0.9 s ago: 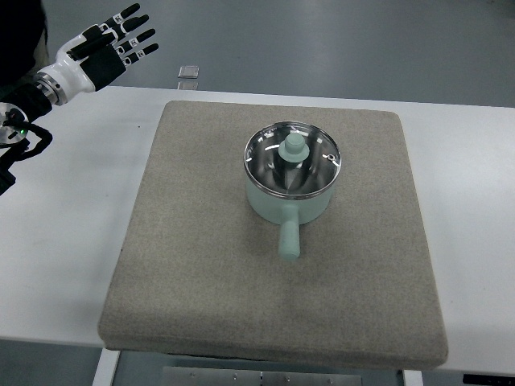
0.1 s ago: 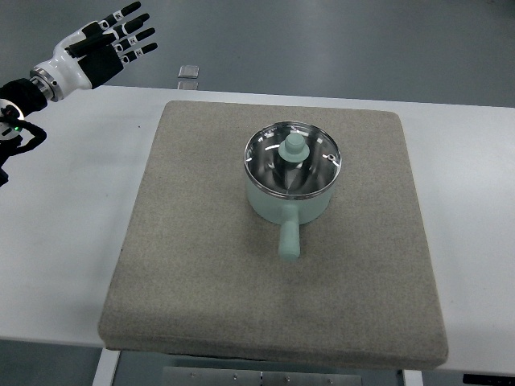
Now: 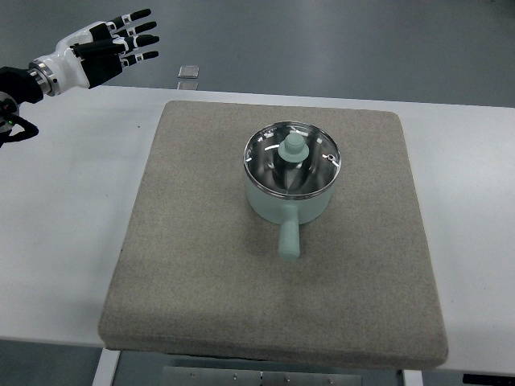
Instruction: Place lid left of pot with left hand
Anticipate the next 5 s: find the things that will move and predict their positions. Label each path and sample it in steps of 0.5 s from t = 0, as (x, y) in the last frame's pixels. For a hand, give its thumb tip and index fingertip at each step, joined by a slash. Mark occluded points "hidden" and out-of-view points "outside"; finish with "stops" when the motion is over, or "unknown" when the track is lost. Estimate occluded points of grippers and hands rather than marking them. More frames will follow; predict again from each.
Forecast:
glass lid with mint green knob: (292, 160) (292, 160) (292, 160) (292, 160) (292, 160) (292, 160) (292, 160) (292, 160) (291, 159) (282, 140) (235, 114)
white and black robot hand: (158, 39)/(150, 11) (174, 84)/(180, 36) (191, 105)/(213, 47) (228, 115)/(265, 58) (257, 139)/(305, 90) (279, 160)/(336, 120) (283, 158)/(321, 136) (285, 153)/(310, 142) (283, 151)/(305, 144) (274, 130)/(294, 121) (227, 104)/(246, 94)

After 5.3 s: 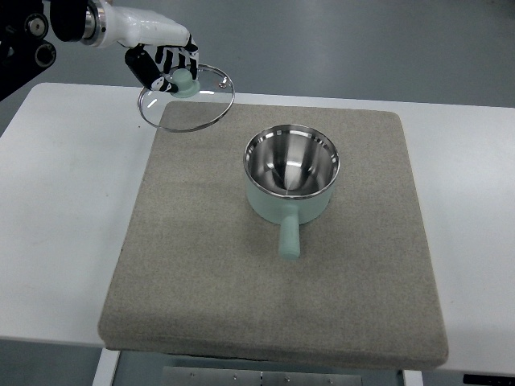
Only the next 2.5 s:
glass lid with mint green knob: (186, 98) (179, 143) (183, 159) (193, 163) stops
white and black robot hand: (176, 89)/(195, 78) (169, 138)/(185, 126) (173, 150)/(188, 127) (174, 136)/(188, 77) (163, 91)/(158, 44) (134, 33)/(125, 15)

